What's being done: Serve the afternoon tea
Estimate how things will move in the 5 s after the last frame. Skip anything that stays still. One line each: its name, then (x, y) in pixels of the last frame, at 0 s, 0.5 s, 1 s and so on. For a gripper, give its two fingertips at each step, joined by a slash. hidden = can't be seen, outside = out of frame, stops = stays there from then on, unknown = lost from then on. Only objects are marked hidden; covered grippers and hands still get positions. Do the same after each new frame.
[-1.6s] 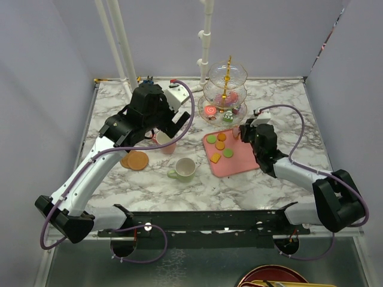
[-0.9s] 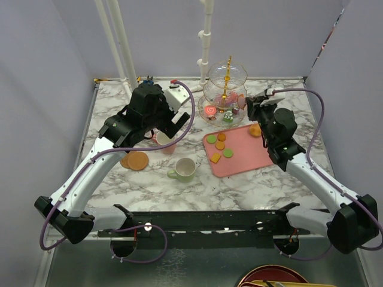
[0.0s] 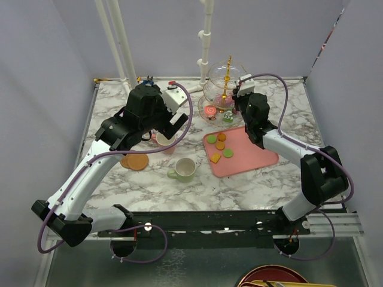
metal tongs with pink tips: (238, 93) (243, 100) (249, 108) (254, 115) (256, 125) (257, 137) (258, 143) (259, 145) (262, 136) (252, 114) (238, 101)
robot's left gripper: (160, 105)/(178, 124) (160, 106)/(178, 125) (160, 106)/(178, 125) (160, 106)/(178, 125) (163, 108)/(180, 126) (164, 108)/(181, 127) (166, 109)/(182, 128) (166, 110)/(182, 129) (170, 118)/(185, 137) (197, 119)/(209, 138) (223, 125)/(233, 141)
robot's right gripper: (235, 92)/(239, 90) (229, 93)/(239, 90) (234, 89)/(245, 86) (250, 109)/(262, 109) (253, 120)/(265, 121) (256, 122)/(265, 124) (257, 131)/(265, 134) (259, 136)/(268, 140) (262, 140)/(263, 140) (257, 112)/(259, 113) (239, 101)/(240, 102)

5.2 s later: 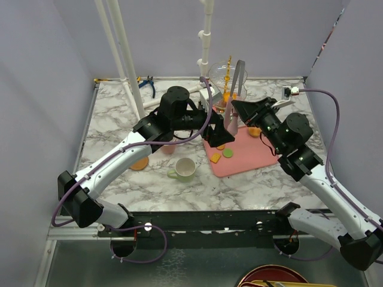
metal tongs with pink tips: (235, 99) (228, 98) (221, 97) (216, 97) (223, 99) (224, 107) (220, 111) (221, 113) (226, 117) stops
robot's left gripper: (225, 122)/(235, 138) (210, 108)/(226, 125) (213, 117)/(226, 135) (218, 126)/(224, 134) (219, 131)/(219, 131) (219, 144)/(219, 144) (210, 143)/(210, 144) (210, 150)/(210, 151) (215, 150)/(215, 150) (217, 149)/(217, 149) (218, 151)/(218, 151)
robot's right gripper: (234, 102)/(235, 102) (230, 104)/(232, 104) (220, 104)/(222, 104) (211, 104)/(214, 104) (208, 105)/(218, 104) (220, 116)/(230, 96) (228, 135)/(232, 114) (220, 117)/(222, 102) (212, 113)/(213, 108) (218, 103)/(219, 101) (214, 107)/(219, 98)

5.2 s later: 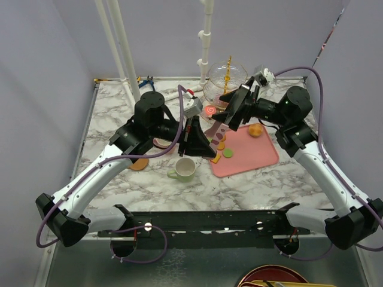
metal tongs with pink tips: (227, 118) (225, 121) (228, 120) (230, 115) (230, 114) (229, 113) (232, 110) (244, 111) (258, 117) (257, 119) (256, 120)
robot's left gripper: (217, 154)/(217, 154) (213, 155)/(213, 155) (217, 150)/(217, 151) (220, 144)/(220, 144) (221, 141)/(221, 141) (220, 140)/(220, 141) (217, 125)/(219, 144) (192, 103)/(206, 125) (161, 119)/(177, 136) (155, 117)/(171, 135) (153, 114)/(170, 132)
robot's right gripper: (213, 114)/(220, 98) (230, 130)/(231, 109) (232, 133)/(229, 110) (225, 135)/(221, 114) (219, 132)/(217, 114) (218, 129)/(217, 116) (218, 120)/(219, 110) (232, 117)/(241, 113) (249, 116)/(261, 115) (250, 116)/(263, 116) (249, 118)/(264, 119)

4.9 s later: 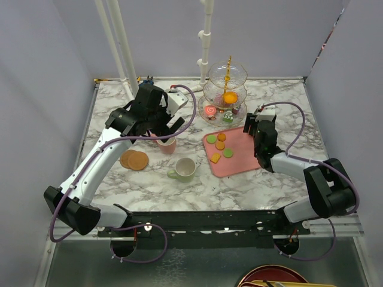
metal tongs with pink tips: (256, 120) (256, 119) (258, 113) (259, 115) (260, 119) (261, 120) (262, 121) (262, 119) (264, 105) (256, 85) (250, 79)
round golden bun: hidden hidden (256, 130) (256, 130) (256, 130) (256, 130) (256, 130) (255, 129) (255, 106) (247, 86) (242, 82)
robot's right gripper: (249, 118)/(263, 119) (250, 118)/(262, 119) (252, 113)/(262, 114) (252, 107)/(262, 107) (255, 113)/(268, 117) (255, 115)/(270, 121) (258, 118)/(268, 122) (259, 117)/(267, 120) (262, 100)/(269, 102) (253, 81)/(260, 82) (247, 75)/(253, 76)

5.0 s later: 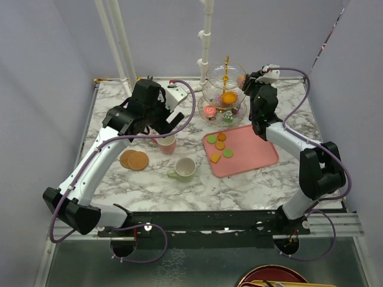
metal tongs with pink tips: (250, 78) (246, 84) (243, 94) (252, 94) (259, 99) (247, 113) (238, 117) (238, 115) (238, 114) stops
orange egg tart: (229, 97) (224, 99) (216, 98) stops
round golden bun: (242, 81) (238, 85) (236, 84) stops
robot's left gripper: (153, 108)/(170, 126) (154, 108)/(170, 126) (154, 108)/(171, 126) (154, 108)/(171, 126) (155, 110)/(170, 128) (183, 110)/(194, 132) (217, 127)/(223, 149) (224, 135)/(227, 152) (226, 134)/(230, 151) (225, 128)/(228, 140) (227, 139)/(230, 150)
robot's right gripper: (247, 75)/(254, 76) (243, 77)/(247, 78) (248, 82)/(251, 82) (258, 85)/(258, 85) (267, 85)/(267, 85) (251, 97)/(252, 97) (242, 100)/(242, 100) (243, 96)/(243, 96) (243, 96)/(243, 96) (243, 96)/(243, 96) (240, 88)/(240, 88)

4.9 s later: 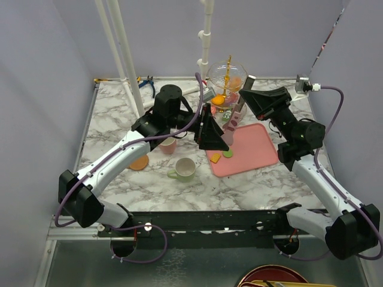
metal tongs with pink tips: (238, 111) (237, 109) (231, 109) (225, 114) (226, 120) (226, 120) (226, 120) (225, 120) (225, 120) (224, 121) (228, 125)
robot's left gripper: (226, 137)/(229, 147) (232, 142)/(233, 148) (231, 143)/(231, 143) (210, 147)/(210, 148) (206, 149)/(206, 149) (207, 148)/(207, 148) (208, 148)/(207, 148) (206, 148)/(206, 149) (204, 147)/(204, 147) (205, 138)/(204, 150) (195, 116)/(201, 141)
robot's right gripper: (241, 89)/(241, 89) (240, 87)/(240, 87) (234, 93)/(234, 88) (230, 128)/(232, 106) (228, 132)/(228, 110) (222, 137)/(220, 112) (214, 141)/(211, 116) (211, 138)/(209, 117) (211, 136)/(209, 120) (211, 133)/(212, 120) (216, 132)/(223, 120)

